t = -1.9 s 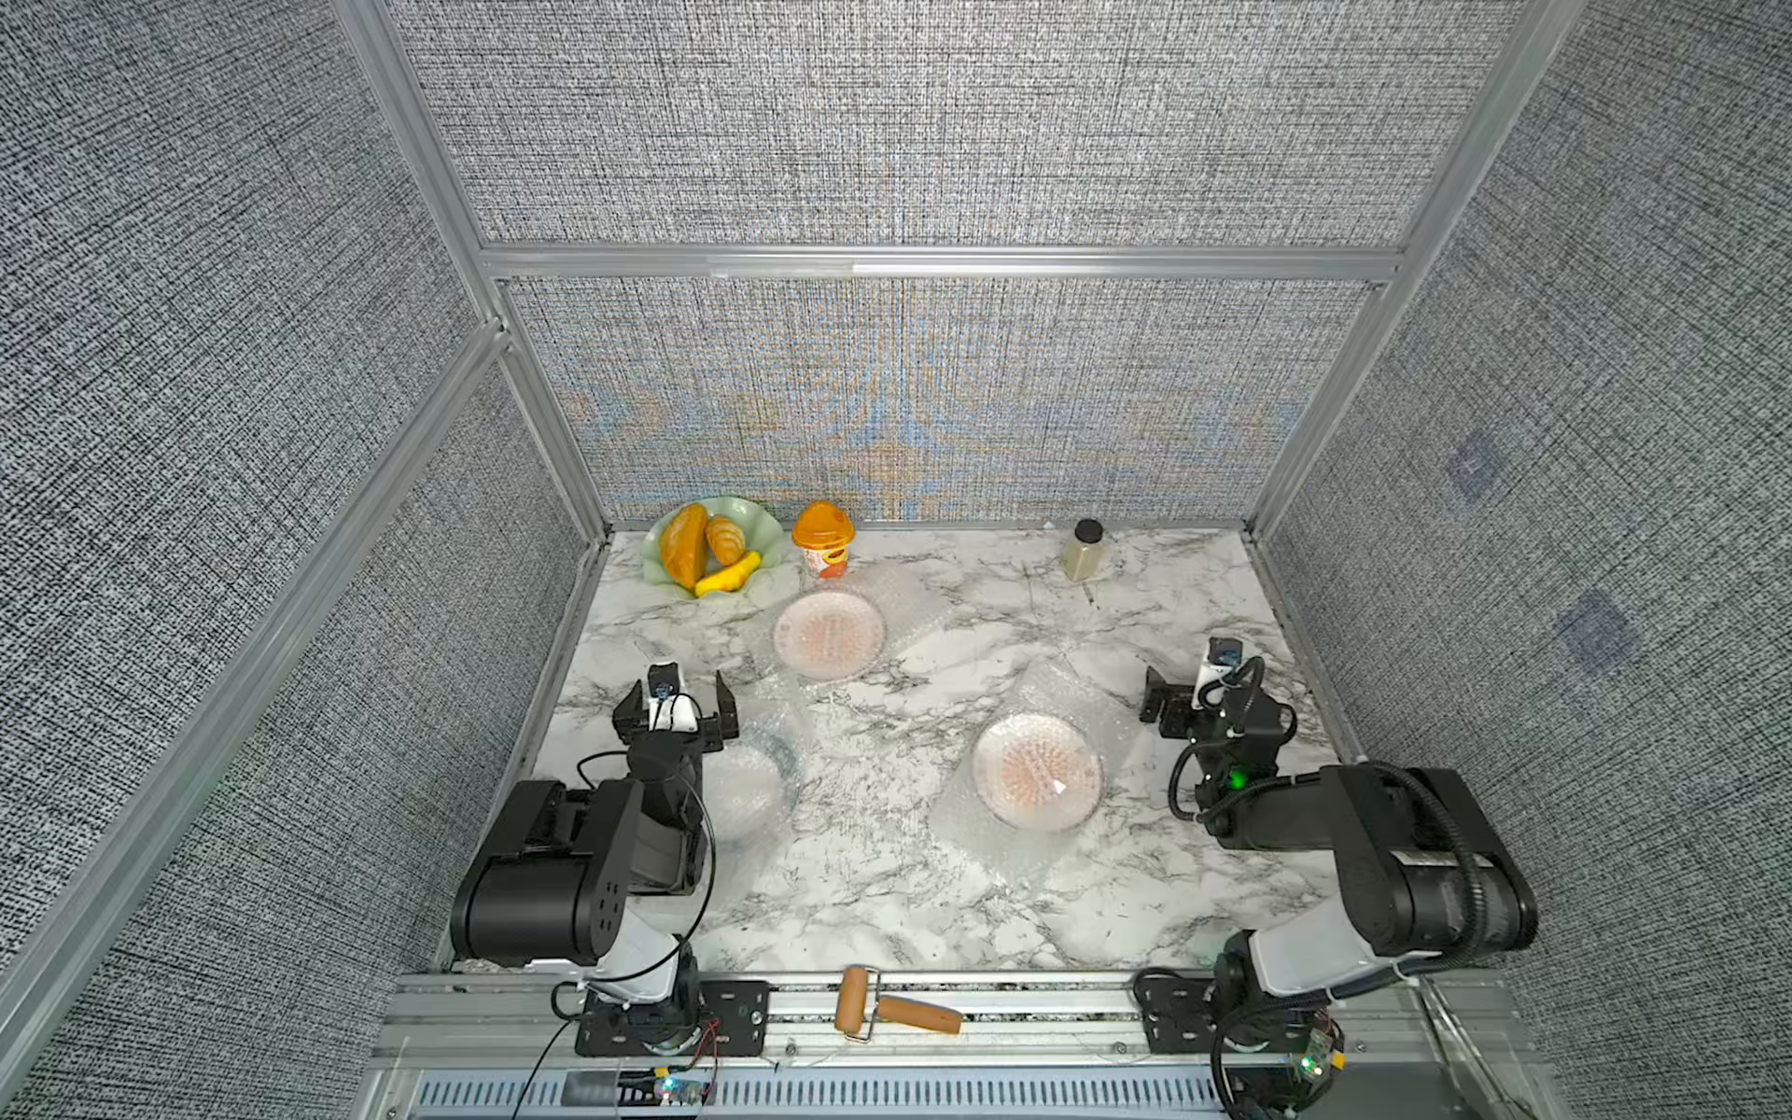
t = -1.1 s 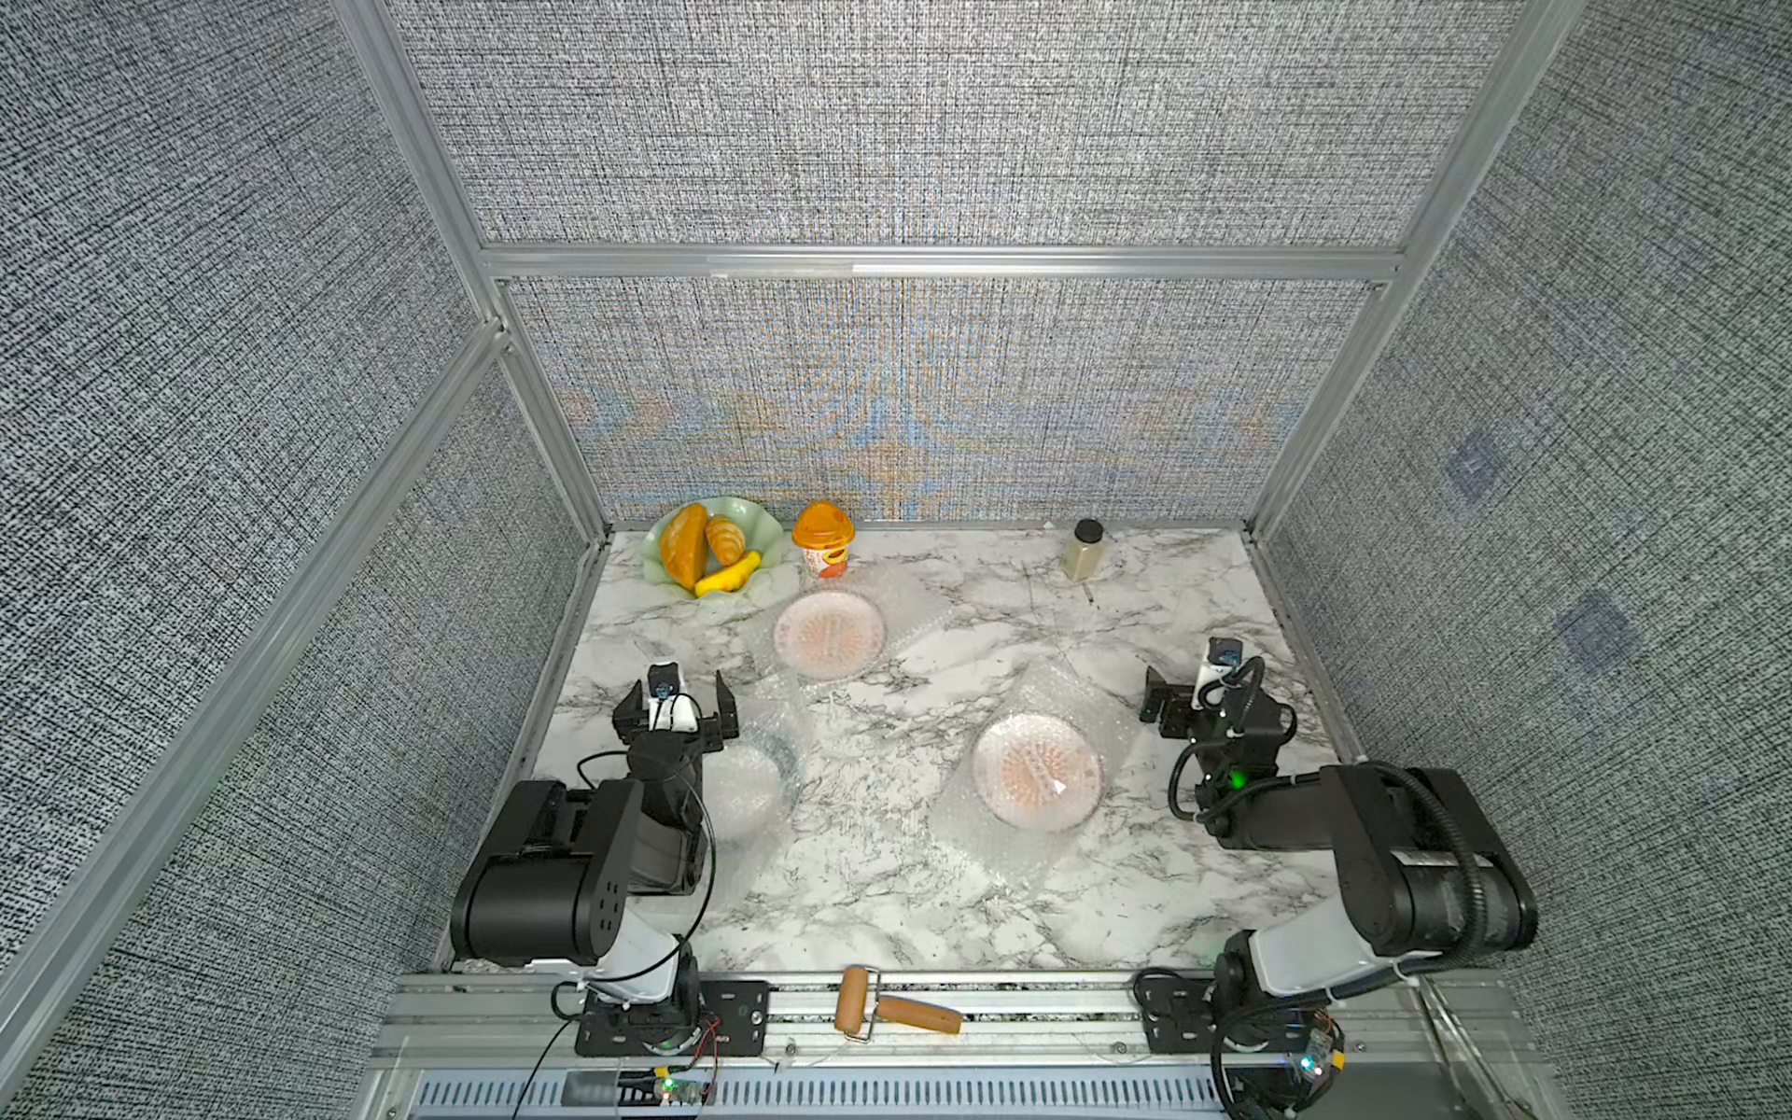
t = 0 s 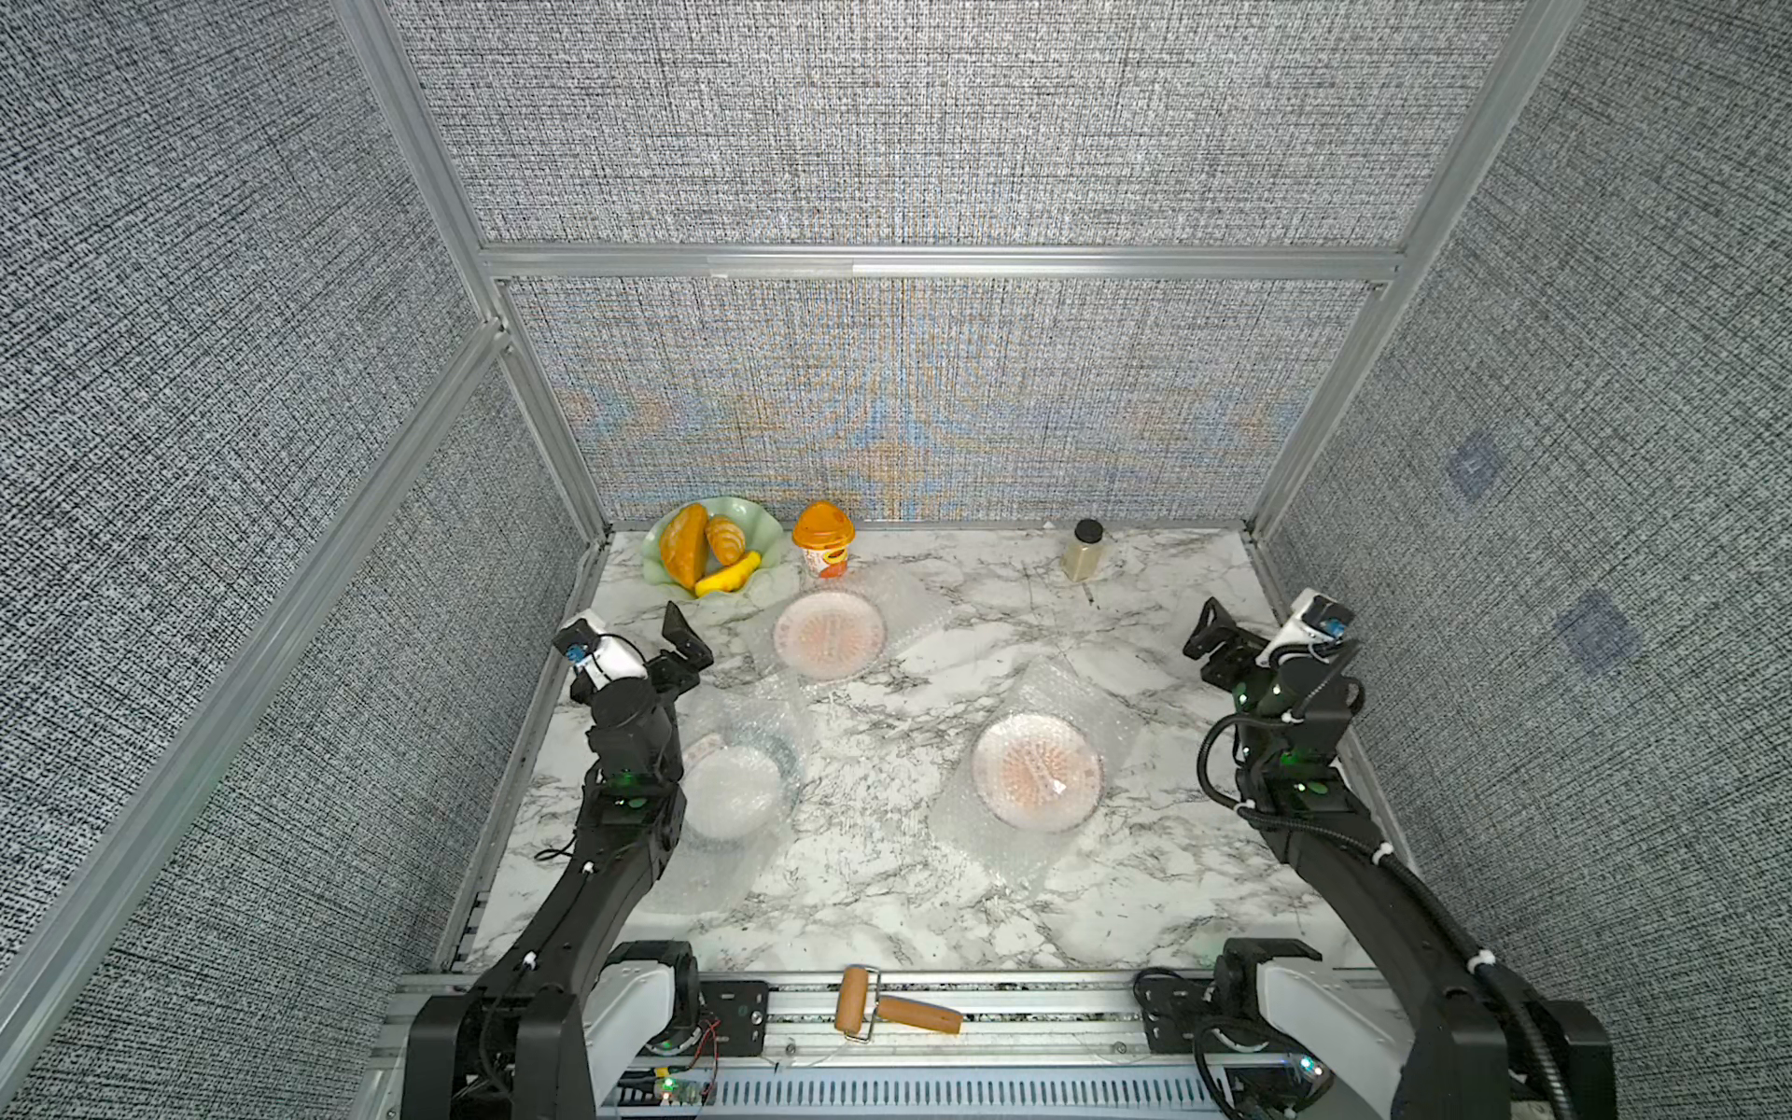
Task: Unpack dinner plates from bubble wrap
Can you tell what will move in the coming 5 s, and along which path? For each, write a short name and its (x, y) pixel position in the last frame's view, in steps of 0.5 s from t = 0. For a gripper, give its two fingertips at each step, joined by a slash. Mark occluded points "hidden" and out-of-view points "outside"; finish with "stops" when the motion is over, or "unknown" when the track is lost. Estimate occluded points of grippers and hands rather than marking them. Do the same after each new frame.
white plate with orange sunburst: (1036, 770) (1036, 770) (1036, 770) (1003, 756) (987, 753) (979, 754) stops
clear bubble wrap sheet: (1036, 773) (1036, 773) (1036, 773) (1003, 761) (990, 759) stops
robot's left gripper: (604, 646)/(670, 607) (699, 643)/(749, 608) (869, 710)/(912, 701) (881, 721)/(925, 713) (871, 718)/(919, 717) (934, 742)/(974, 755) (982, 695)/(1028, 710) (957, 713)/(1000, 727) (984, 725)/(996, 729) (999, 741)/(1001, 742) (997, 750)/(999, 750)
robot's right gripper: (1214, 601)/(1282, 633) (1172, 670)/(1221, 714) (1075, 759)/(1117, 799) (1031, 710)/(1064, 747) (1030, 655)/(1059, 691) (1040, 742)/(1067, 755) (1034, 766)/(1052, 773) (1035, 766)/(1048, 771) (1031, 765)/(1040, 769) stops

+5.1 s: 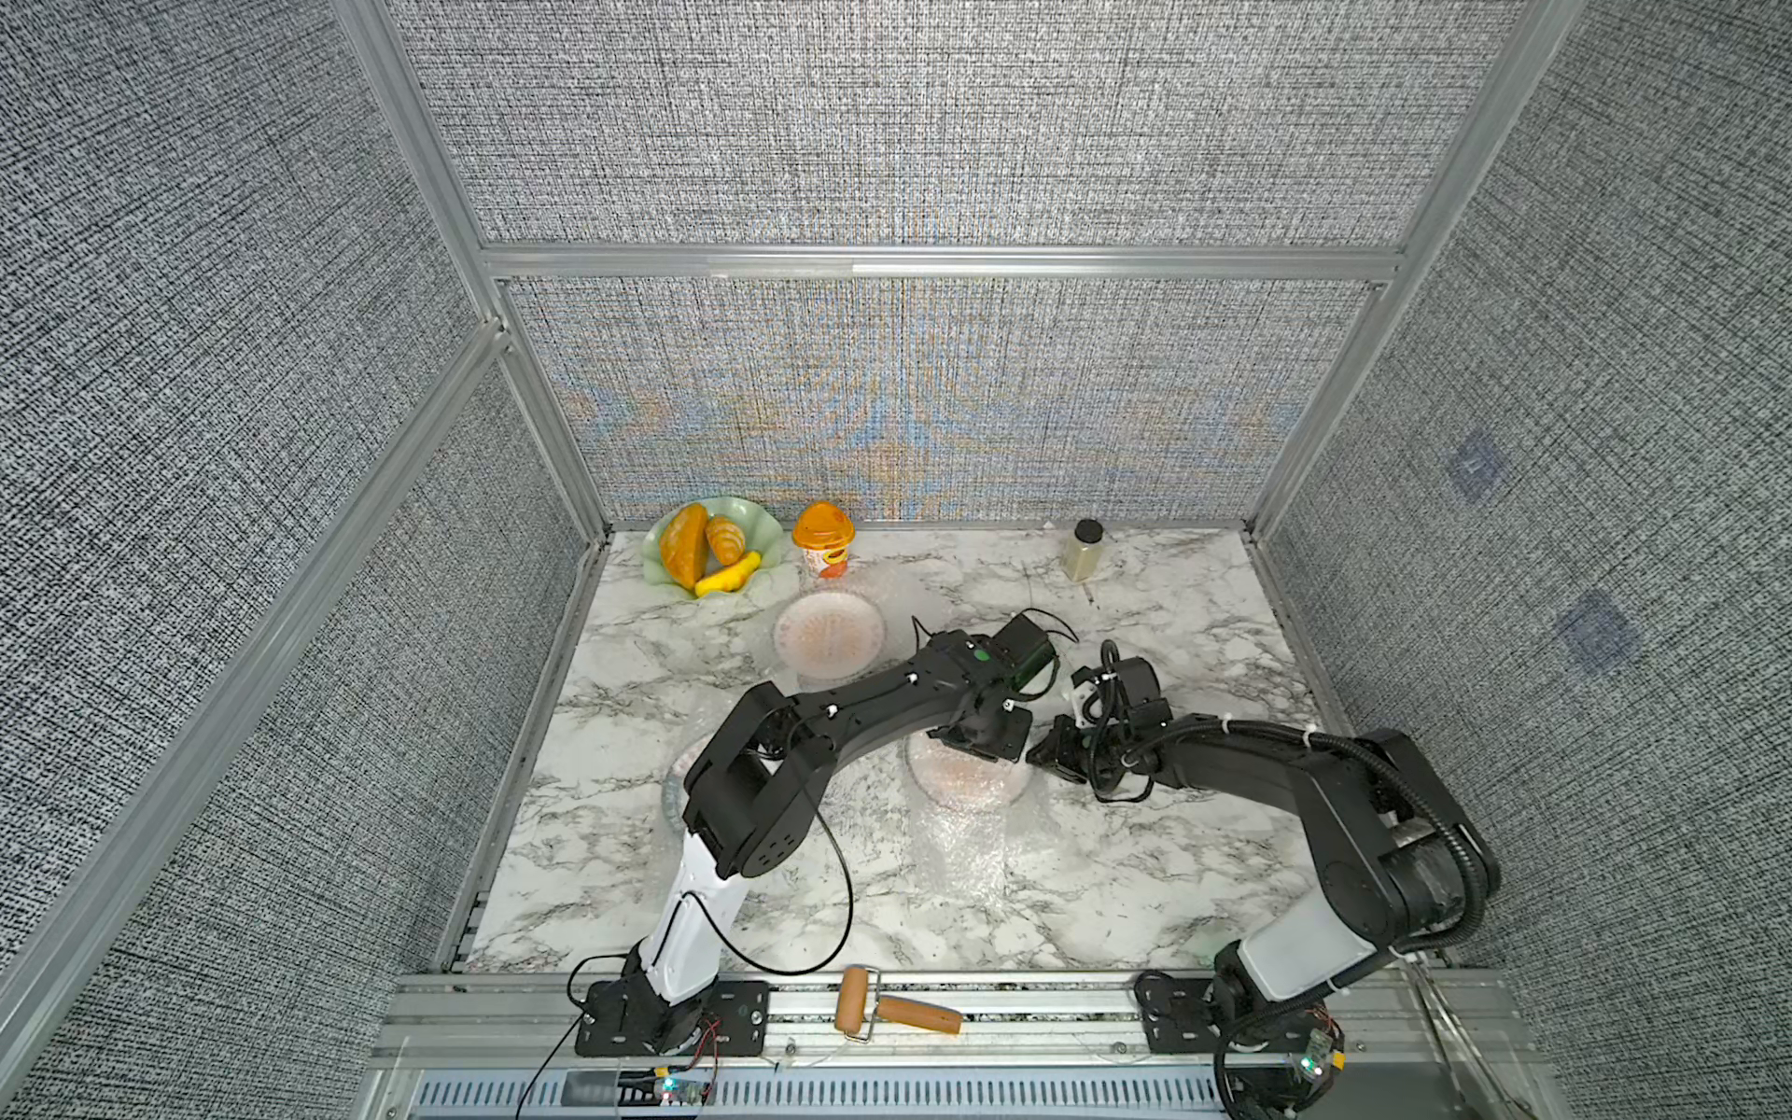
white plate with orange sunburst: (969, 756) (972, 753) (978, 752) (1023, 745) (1033, 752) (1042, 753) (1044, 753) (1044, 753) (1038, 755) stops
clear bubble wrap sheet: (977, 762) (972, 767) (945, 770) (936, 770) (953, 774) (966, 778) stops
robot's left gripper: (994, 749)/(996, 750) (937, 721)/(941, 721) (816, 770)/(834, 771) (801, 707)/(851, 702) (915, 741)/(957, 742) (946, 765)/(987, 764) (943, 769)/(982, 769) (945, 768)/(983, 768) (935, 771)/(974, 771) stops
robot's right gripper: (1031, 760)/(1034, 761) (1032, 758)/(1034, 759) (1034, 755)/(1039, 756) (1046, 721)/(1093, 730) (1052, 748)/(1109, 754) (1051, 747)/(1106, 758) (1083, 732)/(1146, 753) (1128, 682)/(1191, 709) (1085, 755)/(1123, 780) (1074, 745)/(1094, 764) (1071, 749)/(1081, 759)

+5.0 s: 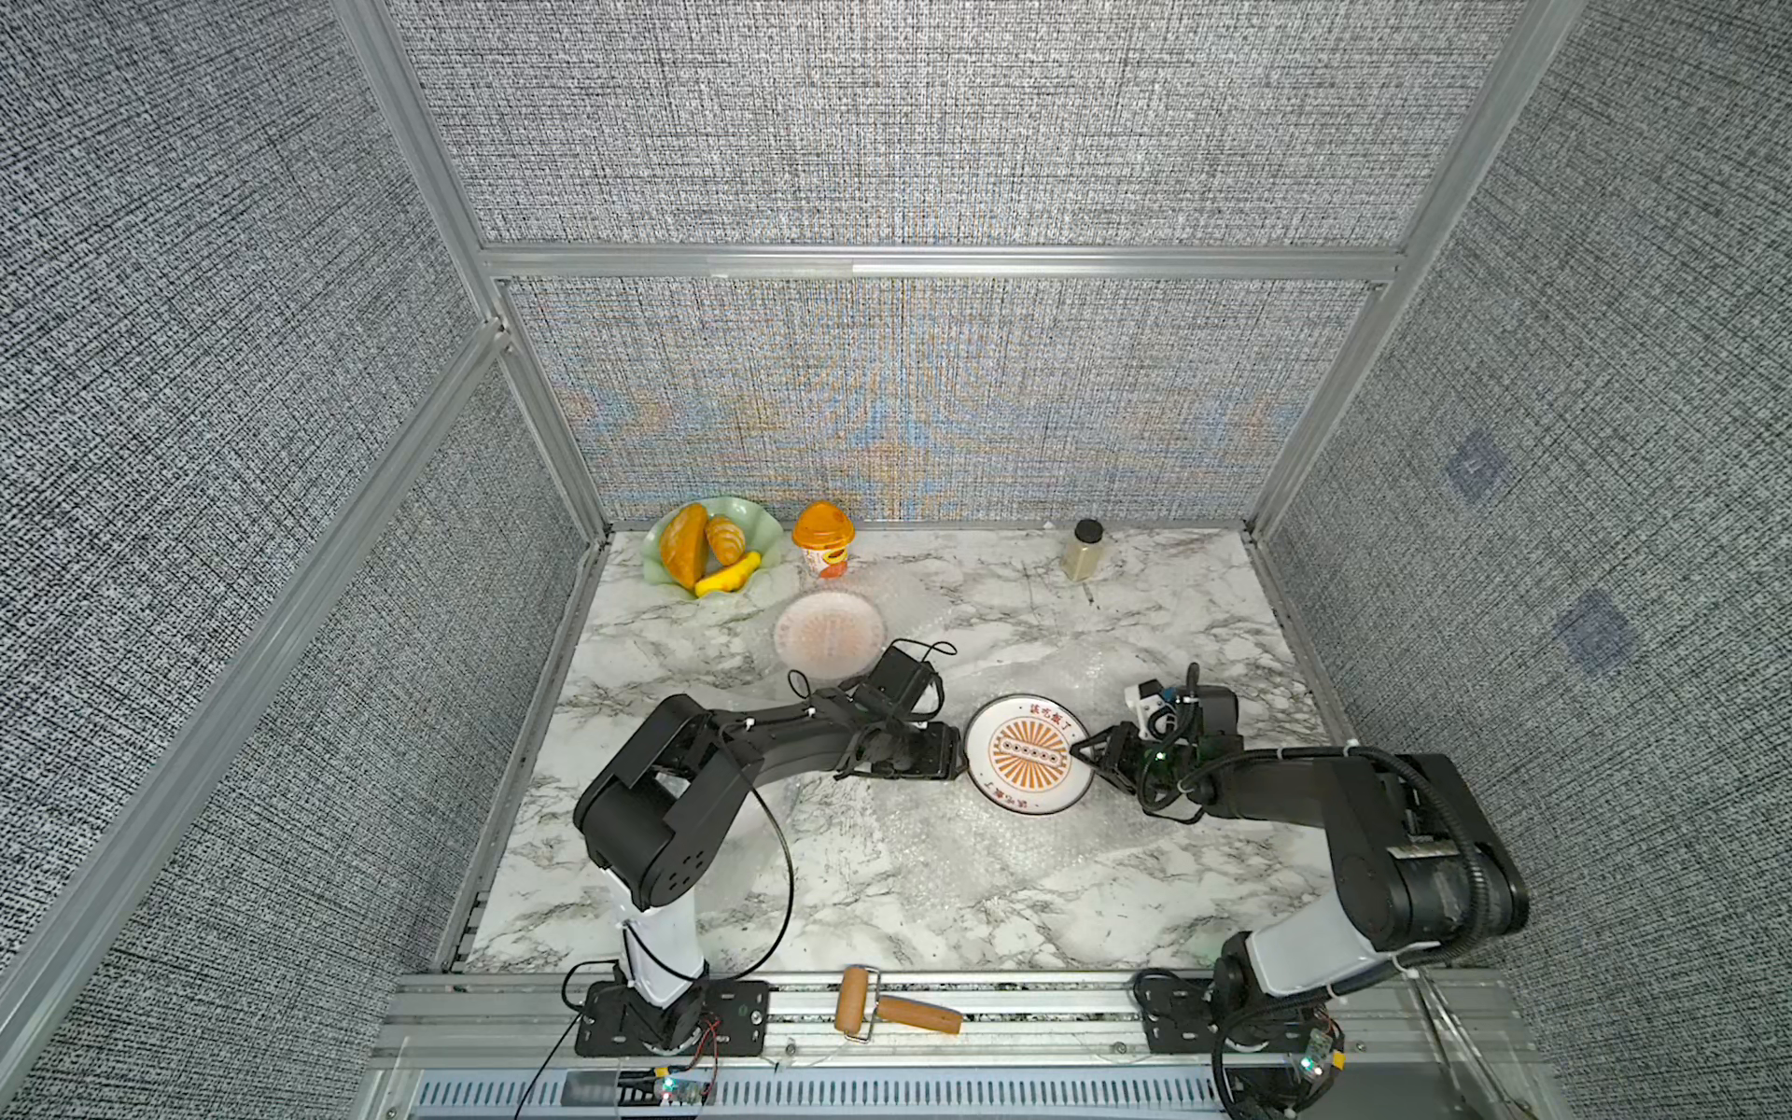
white plate with orange sunburst: (1028, 753) (1036, 734) (1101, 684) (1167, 634) (1222, 591) (1203, 597) stops
robot's left gripper: (924, 769)/(964, 769) (923, 772)/(962, 772) (923, 772)/(962, 772) (926, 770)/(966, 771) (937, 757)/(979, 758) (970, 716)/(1009, 719) (966, 705)/(1004, 708) (935, 692)/(982, 693) (806, 688)/(869, 675) (712, 658)/(761, 627) (736, 661)/(773, 635)
robot's right gripper: (1071, 749)/(1080, 758) (1088, 733)/(1089, 735) (1195, 648)/(1196, 650) (1267, 622)/(1268, 625) (1262, 620)/(1263, 622) (1242, 622)/(1242, 624) (1231, 617)/(1234, 634) (1251, 610)/(1258, 663) (1218, 608)/(1236, 662) (1139, 649)/(1165, 694) (1119, 663)/(1144, 705)

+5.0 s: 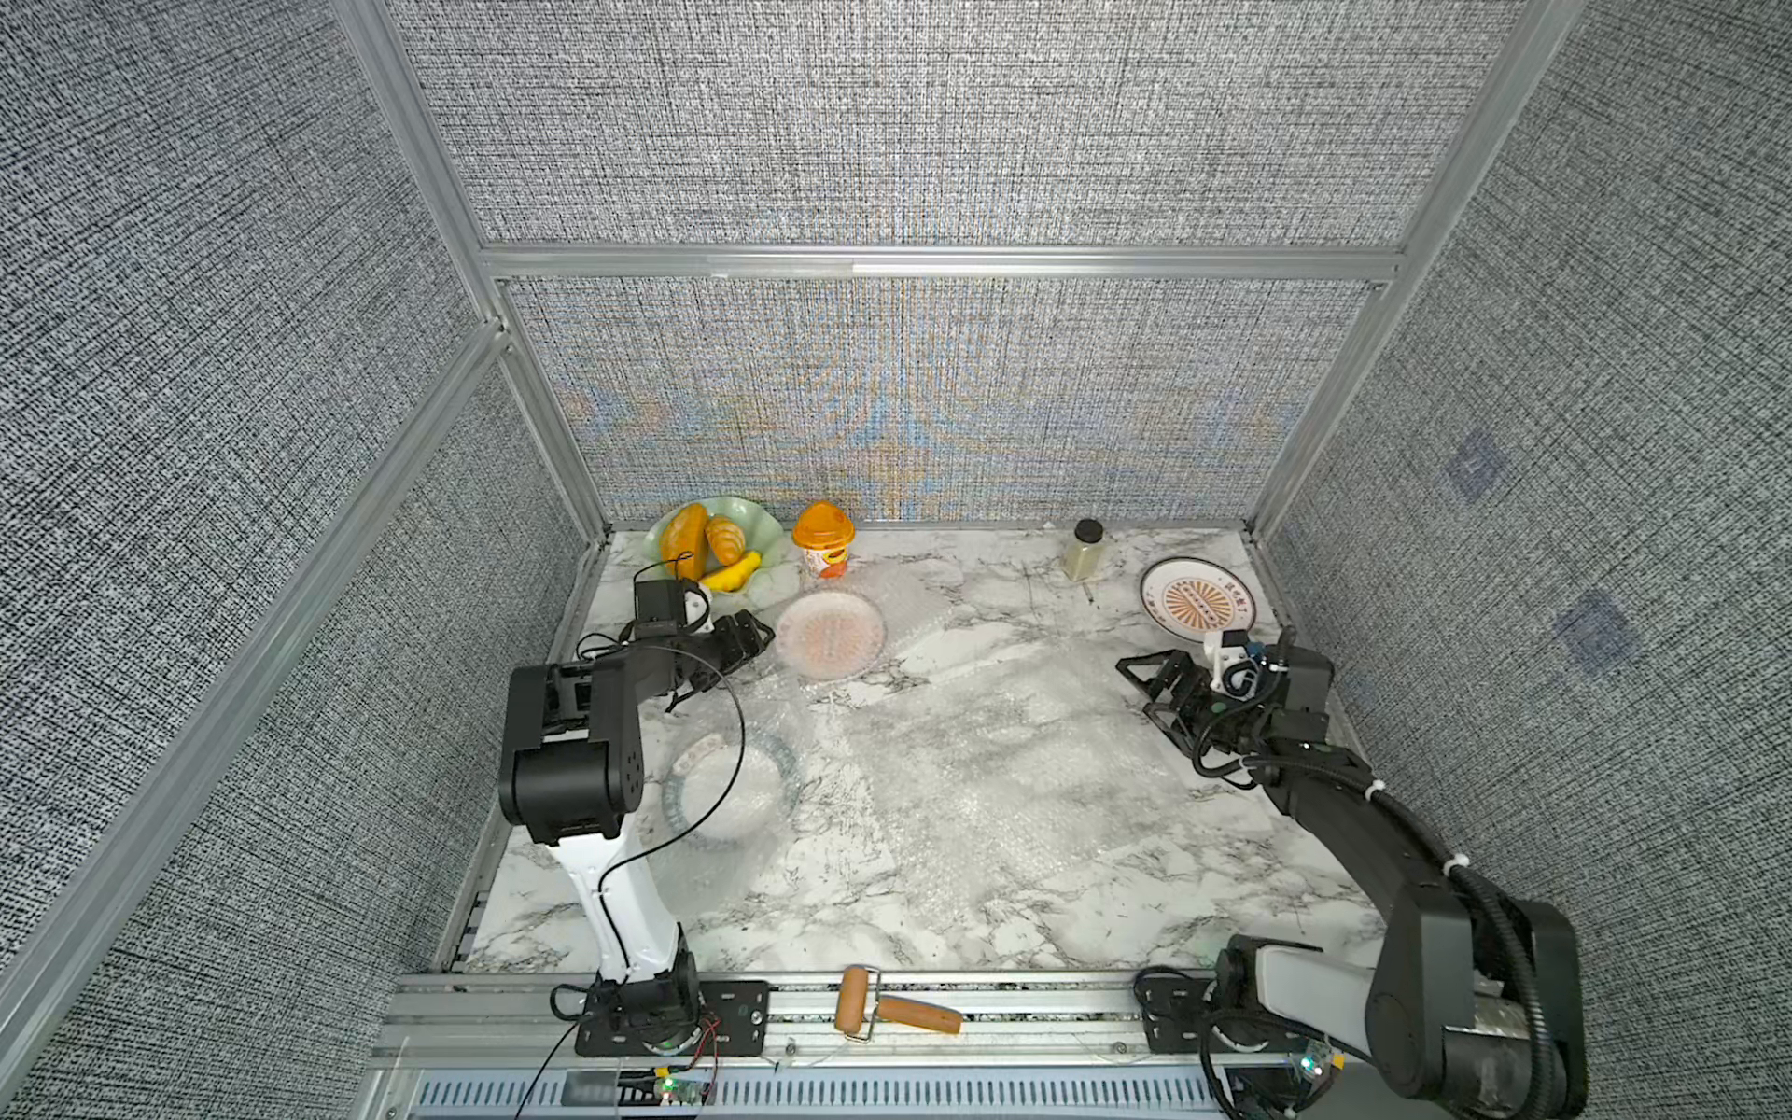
white plate with orange sunburst: (829, 633) (832, 633) (854, 630) (858, 626) (868, 621) (908, 623) (995, 719) (1011, 745) stops
clear bubble wrap sheet: (837, 630) (840, 630) (860, 627) (864, 627) (873, 624) (911, 625) (1001, 721) (1016, 745) stops
robot's left gripper: (735, 660)/(772, 634) (771, 649)/(794, 634) (793, 648)/(806, 639) (805, 645)/(807, 643) (810, 614)/(812, 613) (848, 611)/(851, 610) (937, 699)/(940, 697) (953, 728)/(956, 727) (942, 711)/(969, 700) (906, 706)/(945, 713) (947, 729)/(986, 759)
robot's right gripper: (1119, 663)/(1144, 705) (1092, 664)/(1118, 703) (1058, 672)/(1086, 708) (1056, 676)/(1082, 713) (1058, 669)/(1083, 705) (1080, 660)/(1105, 697) (1114, 660)/(1144, 694) (1076, 714)/(1108, 745) (1042, 730)/(1077, 752) (1033, 750)/(1063, 764) (1036, 760)/(1043, 764)

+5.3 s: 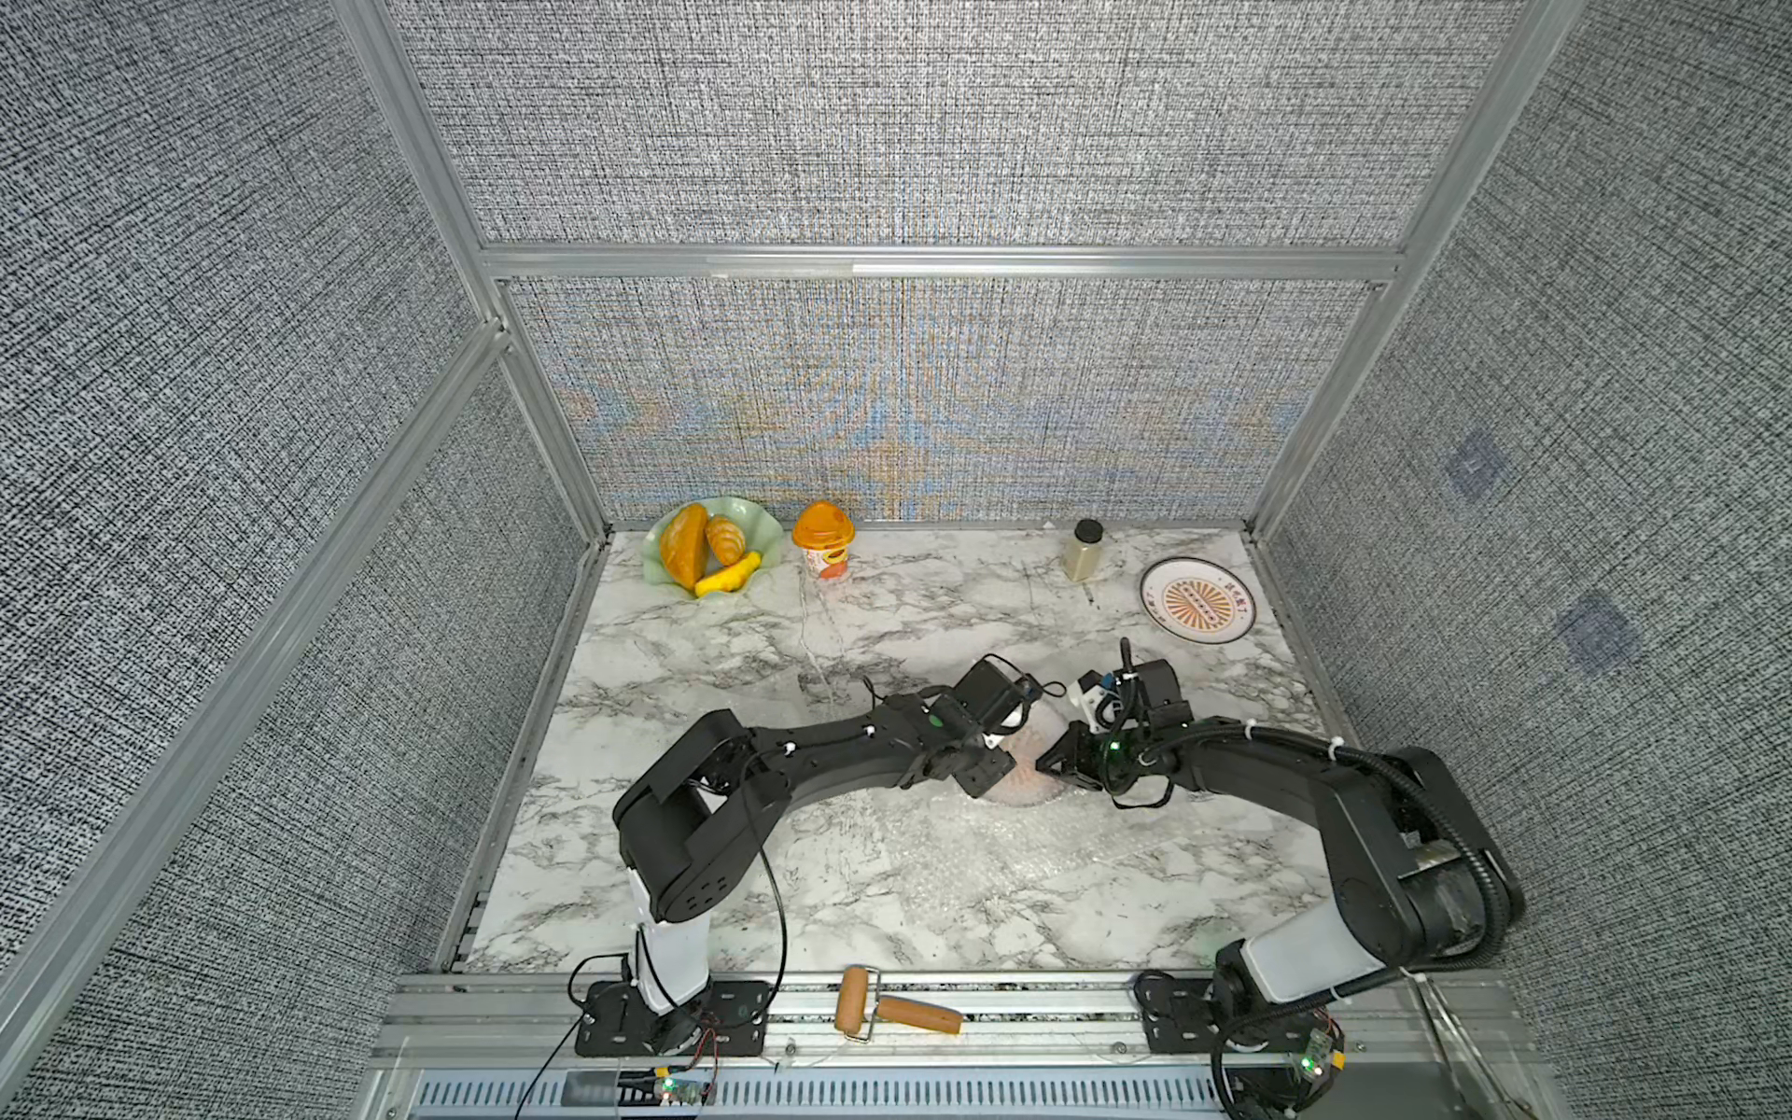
robot's left gripper: (965, 726)/(996, 764) (966, 728)/(988, 761) (984, 733)/(993, 746) (1000, 743)/(1000, 744) (997, 724)/(999, 726) (1009, 672)/(1010, 673) (965, 620)/(986, 629) (908, 586)/(948, 592) (913, 687)/(957, 701) (940, 762)/(988, 773) (965, 788)/(1009, 807)
robot's right gripper: (1036, 765)/(1041, 767) (1035, 764)/(1040, 767) (1034, 770)/(1039, 772) (1027, 768)/(1031, 770) (1032, 773)/(1035, 774) (1042, 756)/(1046, 758) (1071, 727)/(1100, 739) (1089, 698)/(1135, 730) (1045, 671)/(1089, 696) (1030, 653)/(1074, 679) (1020, 632)/(1061, 660)

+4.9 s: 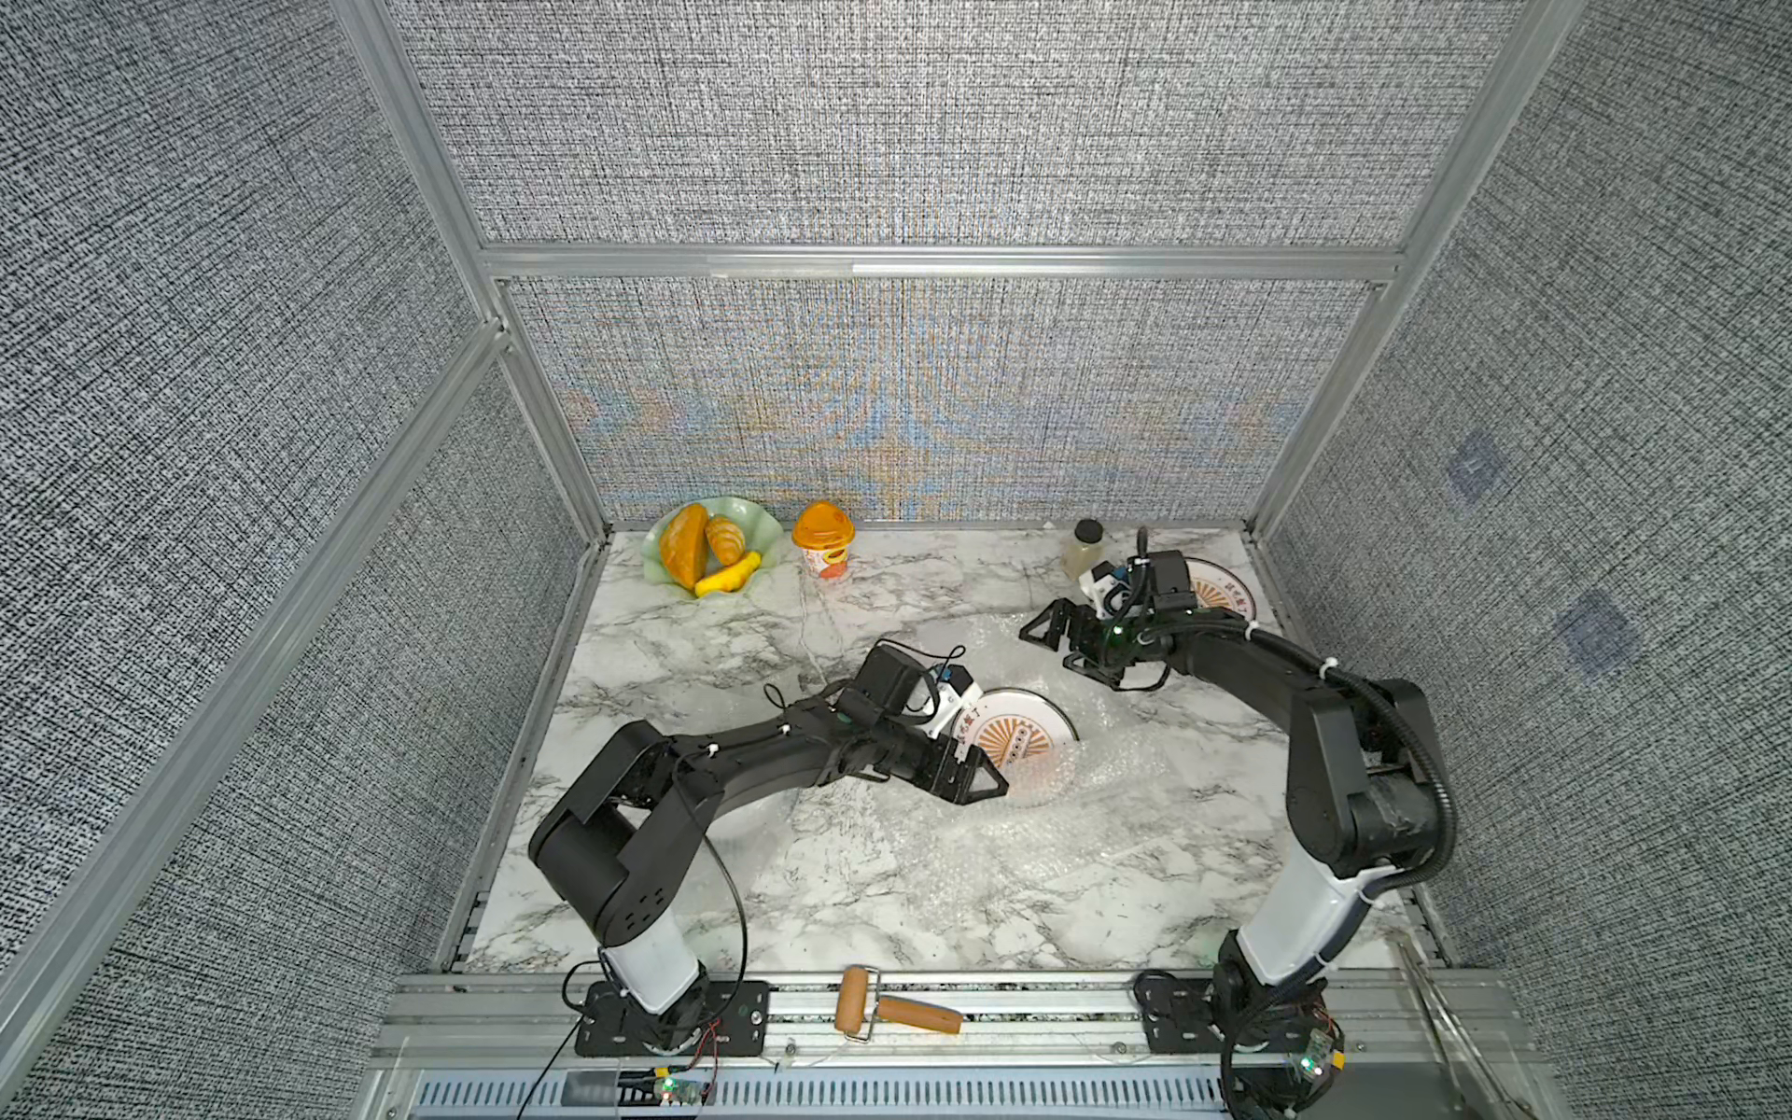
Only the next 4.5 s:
clear bubble wrap sheet: (1022, 728) (1036, 747) stops
robot's left gripper: (961, 772)/(1005, 790) (973, 838)/(1017, 859) (987, 853)/(1027, 880) (984, 848)/(1027, 876) (992, 754)/(1036, 771) (950, 716)/(998, 713) (943, 717)/(989, 714) (936, 719)/(981, 719) stops
robot's right gripper: (1022, 634)/(1063, 661) (1017, 624)/(1056, 654) (1016, 622)/(1053, 656) (1029, 572)/(1069, 603) (1057, 679)/(1100, 707) (1083, 776)/(1123, 817) (1079, 729)/(1113, 759) (1060, 745)/(1088, 766) (1063, 759)/(1070, 765) (1065, 751)/(1067, 752)

